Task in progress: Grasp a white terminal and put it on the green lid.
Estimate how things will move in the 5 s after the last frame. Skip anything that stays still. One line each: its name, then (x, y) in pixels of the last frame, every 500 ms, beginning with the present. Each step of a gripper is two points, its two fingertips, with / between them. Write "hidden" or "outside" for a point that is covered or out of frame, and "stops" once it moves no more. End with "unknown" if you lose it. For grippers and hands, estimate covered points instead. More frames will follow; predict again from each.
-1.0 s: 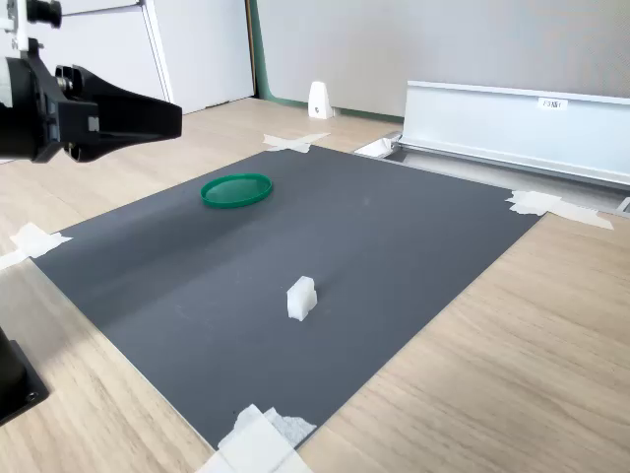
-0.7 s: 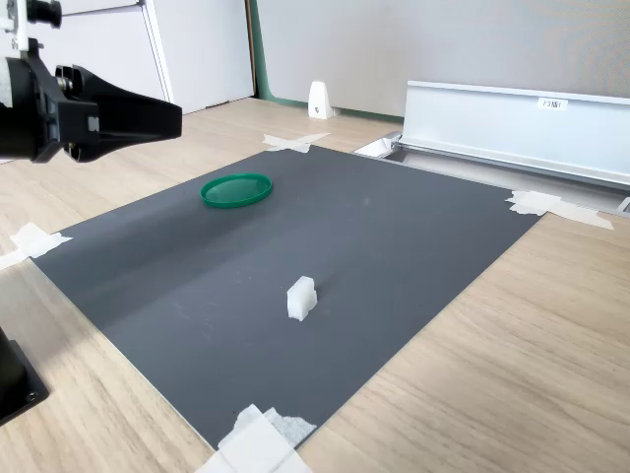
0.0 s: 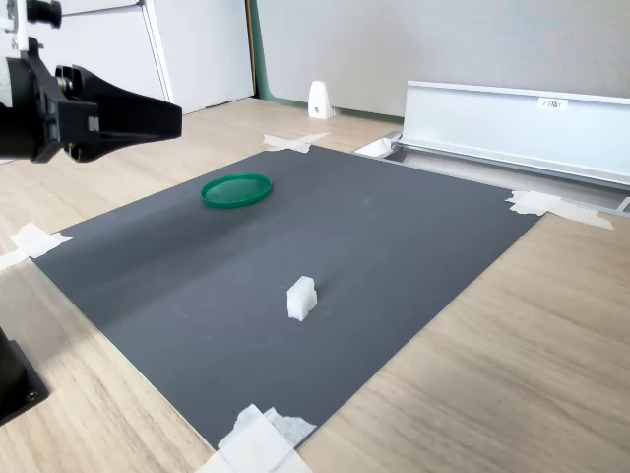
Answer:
white terminal block: (301, 299) (301, 299) (301, 299) (301, 299) (301, 299) (301, 299) (301, 299) (301, 299) (301, 299) (299, 295) (291, 275)
gripper: (168, 118)/(169, 118) (168, 118)/(169, 118) (176, 93)/(177, 93) (154, 112)/(155, 112) (139, 191)/(151, 192) (171, 156)/(231, 153) (239, 213)/(310, 231) (276, 257)/(347, 284) (274, 274)/(338, 304) (293, 291)/(322, 305) (295, 277)/(307, 281)

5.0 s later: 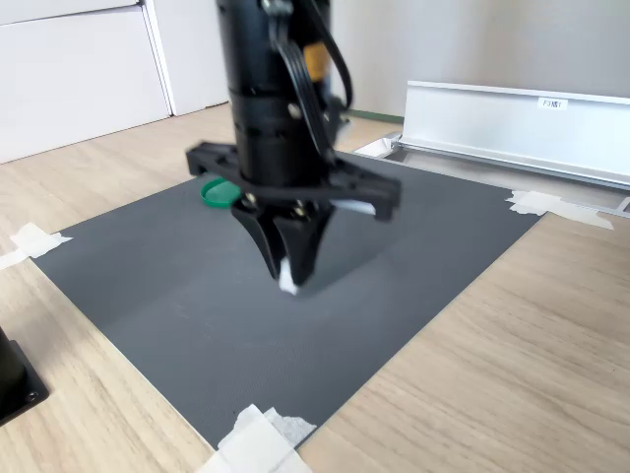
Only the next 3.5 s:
white terminal block: (290, 274) (215, 160) (232, 154) (247, 180) stops
gripper: (290, 269)/(301, 273) (207, 160)/(216, 161) (227, 149)/(236, 149) (229, 171)/(253, 170) (228, 129)/(267, 125) outside outside (196, 122)/(196, 122)

